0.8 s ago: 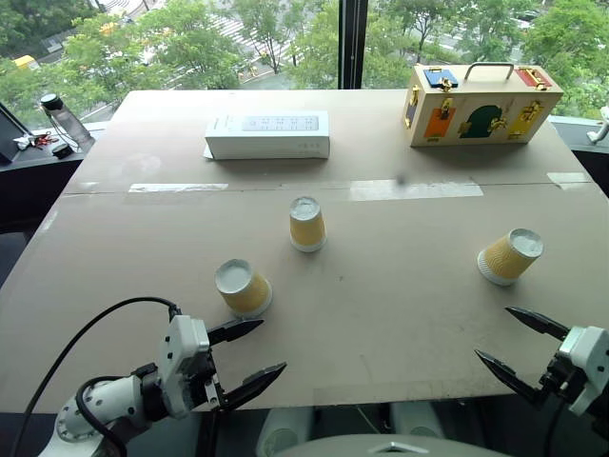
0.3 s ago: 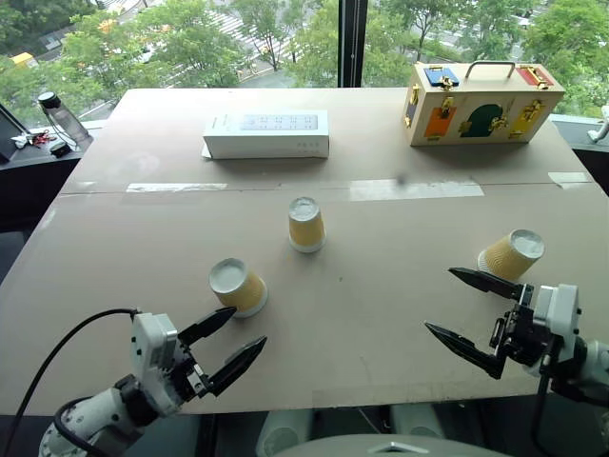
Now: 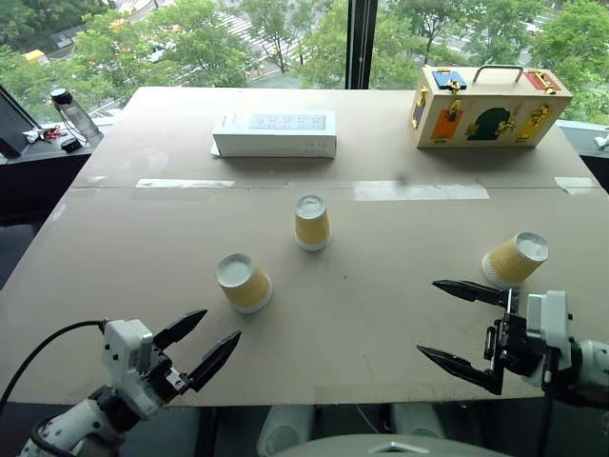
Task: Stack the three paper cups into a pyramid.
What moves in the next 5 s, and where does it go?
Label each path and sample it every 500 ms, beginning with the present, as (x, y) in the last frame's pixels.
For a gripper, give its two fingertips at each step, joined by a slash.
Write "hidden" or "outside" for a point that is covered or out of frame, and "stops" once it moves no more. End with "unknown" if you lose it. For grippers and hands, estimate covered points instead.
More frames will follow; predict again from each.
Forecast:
yellow paper cup: (245, 283) (243, 284) (245, 283) (311, 266) (383, 259) (393, 256) (397, 257) (399, 257) (398, 258) (398, 258) (403, 258)
yellow paper cup: (312, 223) (310, 224) (309, 224) (311, 223) (307, 225) (311, 223) (312, 223) (312, 223) (314, 228) (347, 253) (360, 254)
left gripper: (207, 309)/(242, 331) (209, 278)/(240, 301) (231, 261)/(259, 287) (301, 243)/(324, 271) (378, 236)/(396, 266) (395, 234)/(410, 262) (337, 238)/(358, 265) (302, 224)/(326, 250) (304, 206)/(327, 224) (341, 228)/(359, 250) (357, 229)/(372, 253)
right gripper: (431, 283)/(416, 345) (432, 288)/(416, 350) (434, 291)/(415, 352) (448, 294)/(423, 349) (472, 299)/(439, 347) (479, 307)/(442, 351) (473, 297)/(436, 342) (468, 291)/(431, 335) (469, 295)/(430, 337) (485, 305)/(443, 346) (491, 308)/(448, 348)

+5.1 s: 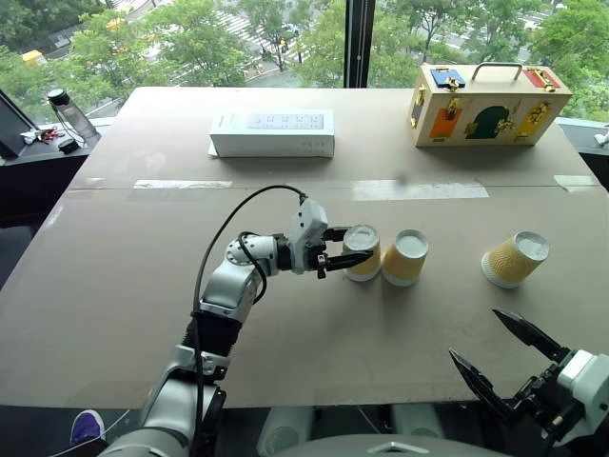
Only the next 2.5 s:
yellow paper cup: (514, 260) (511, 258) (518, 255) (491, 217) (412, 214) (394, 217)
left gripper: (359, 228)/(374, 252) (335, 236)/(349, 270) (328, 254)/(334, 301) (296, 240)/(308, 283) (250, 257)/(260, 295) (242, 268)/(250, 307)
right gripper: (492, 308)/(448, 348) (539, 262)/(485, 285) (550, 245)/(507, 251) (516, 204)/(479, 213) (430, 193)/(401, 217) (411, 193)/(383, 228)

